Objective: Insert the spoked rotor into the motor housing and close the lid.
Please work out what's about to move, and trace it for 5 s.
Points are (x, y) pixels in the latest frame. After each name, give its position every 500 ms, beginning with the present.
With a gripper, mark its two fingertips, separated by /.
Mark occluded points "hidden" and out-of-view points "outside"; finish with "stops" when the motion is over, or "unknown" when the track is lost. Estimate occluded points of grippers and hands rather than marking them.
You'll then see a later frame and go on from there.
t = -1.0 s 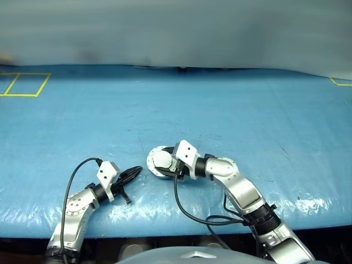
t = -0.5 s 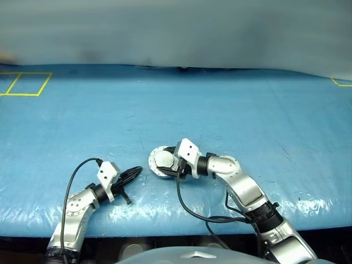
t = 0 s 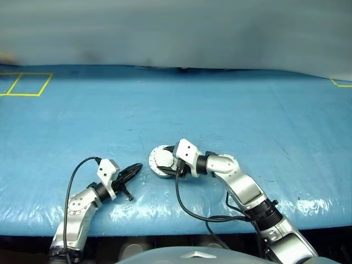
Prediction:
round silver motor housing with lid: (164, 161) (164, 161) (166, 161) (166, 160) (165, 160) (164, 158) (162, 146) (159, 132) (154, 137) (150, 135) (144, 130)
left gripper: (142, 165)/(141, 163) (151, 161)/(150, 159) (155, 160)/(154, 158) (155, 160)/(154, 159) (155, 160)/(153, 159) (153, 159)/(152, 157) (153, 154)/(151, 155) (157, 152)/(155, 155) (158, 139)/(154, 147) (153, 131)/(150, 140) (146, 125)/(145, 134)
right gripper: (157, 167)/(163, 148) (157, 167)/(163, 148) (159, 166)/(169, 145) (177, 158)/(191, 148) (172, 161)/(174, 166) (174, 157)/(175, 162) (173, 144)/(173, 150) (173, 130)/(173, 137) (168, 135)/(169, 142) (169, 133)/(170, 139) (171, 129)/(173, 133)

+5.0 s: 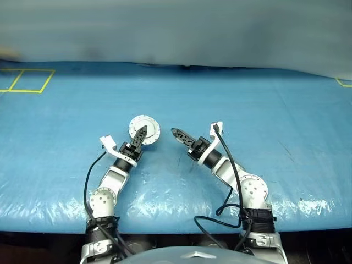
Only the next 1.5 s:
round silver motor housing with lid: (144, 130) (136, 124) (127, 119) (121, 116)
left gripper: (146, 125)/(145, 134) (136, 123)/(127, 127) (125, 120)/(108, 121) (141, 128)/(120, 118)
right gripper: (171, 129)/(173, 133) (177, 129)/(184, 130) (183, 128)/(195, 126) (188, 129)/(203, 122)

